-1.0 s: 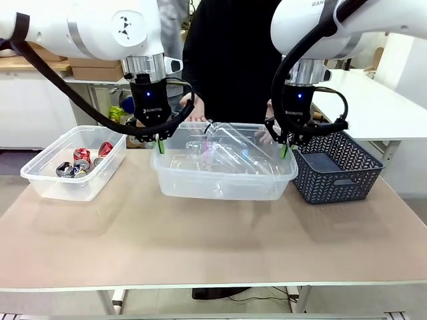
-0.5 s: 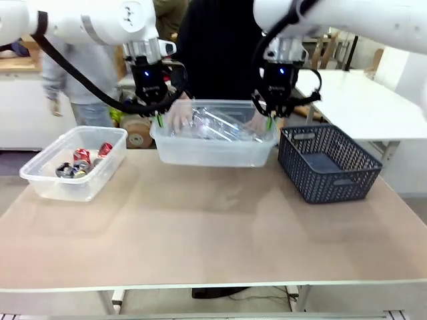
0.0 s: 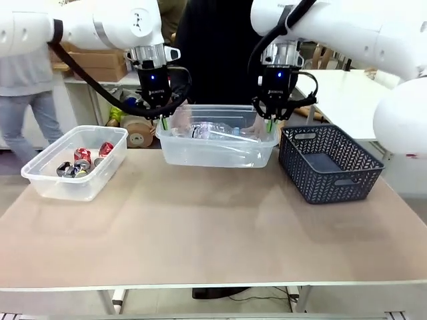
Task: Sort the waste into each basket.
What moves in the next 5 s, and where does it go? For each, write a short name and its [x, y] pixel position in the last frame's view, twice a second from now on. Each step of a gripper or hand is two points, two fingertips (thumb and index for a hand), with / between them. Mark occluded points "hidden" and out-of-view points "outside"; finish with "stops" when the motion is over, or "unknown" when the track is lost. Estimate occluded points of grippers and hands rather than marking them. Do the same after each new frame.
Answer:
clear bin of plastic bottles: [218, 136] [218, 136] [218, 136] [219, 136] [221, 136] [219, 137] [222, 134] [223, 131] [211, 128] [194, 131] [152, 160]
hand on the left: [173, 110]/[178, 132] [179, 107]/[180, 133] [185, 103]/[183, 133] [190, 102]/[185, 132] [194, 103]/[187, 131] [194, 104]/[186, 131] [193, 105]/[188, 130] [193, 104]/[190, 127] [192, 103]/[188, 124] [187, 105]/[181, 124] [164, 125]/[158, 136]
hand on the right: [266, 109]/[257, 134] [266, 108]/[256, 134] [266, 107]/[256, 134] [265, 107]/[255, 134] [263, 107]/[255, 133] [261, 107]/[253, 133] [261, 106]/[255, 131] [259, 104]/[255, 128] [252, 99]/[251, 127] [246, 95]/[248, 126] outside
robot's left gripper: [165, 129]/[163, 129] [165, 128]/[163, 129] [178, 123]/[153, 126] [182, 116]/[157, 120] [184, 117]/[155, 121] [184, 117]/[155, 121] [187, 114]/[158, 119] [166, 67]/[149, 92] [100, 71]/[106, 108] [95, 73]/[103, 110] [95, 73]/[103, 110]
robot's right gripper: [271, 132]/[269, 132] [271, 131]/[269, 131] [283, 125]/[258, 123] [279, 119]/[256, 117] [287, 122]/[258, 119] [285, 122]/[257, 119] [285, 122]/[257, 118] [315, 105]/[294, 77] [372, 103]/[379, 57] [376, 110]/[386, 64] [376, 108]/[385, 63]

